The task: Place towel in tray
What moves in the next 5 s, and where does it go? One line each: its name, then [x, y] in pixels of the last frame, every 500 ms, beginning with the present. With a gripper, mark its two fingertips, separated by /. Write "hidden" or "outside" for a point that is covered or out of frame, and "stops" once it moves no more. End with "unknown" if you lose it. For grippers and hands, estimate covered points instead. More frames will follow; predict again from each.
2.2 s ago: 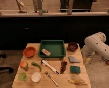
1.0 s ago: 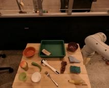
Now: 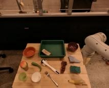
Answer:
robot's right gripper: [84, 65]/[80, 52] [83, 65]/[82, 52] [82, 65]/[82, 53] [79, 65]/[79, 53] [77, 64]/[77, 53] [75, 63]/[75, 53] [74, 64]/[74, 54] [74, 64]/[74, 55] [73, 64]/[74, 55] [74, 64]/[75, 55] [74, 64]/[75, 56]

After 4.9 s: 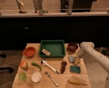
gray towel: [74, 60] [74, 60] [73, 59] [73, 57] [74, 55] [73, 54] [71, 54] [70, 54] [68, 53] [66, 52] [62, 52]
robot's right gripper: [74, 64]/[75, 56] [75, 64]/[76, 56] [75, 62]/[75, 59] [76, 59]/[76, 59] [77, 58]/[77, 57] [74, 56]/[74, 56] [74, 56]/[74, 56] [73, 57]/[73, 56] [71, 56]/[71, 55] [69, 55]/[69, 54] [65, 54]/[65, 53]

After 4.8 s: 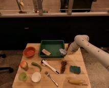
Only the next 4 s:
gray towel: [64, 52] [60, 51] [57, 49] [57, 48] [56, 49] stops
robot's right gripper: [67, 54]/[67, 53] [62, 53]/[62, 52] [60, 51]/[60, 51] [59, 50]/[59, 50] [59, 51]/[59, 50] [58, 51]/[58, 50] [58, 51]/[58, 51] [58, 51]/[58, 51] [58, 53]/[58, 50]

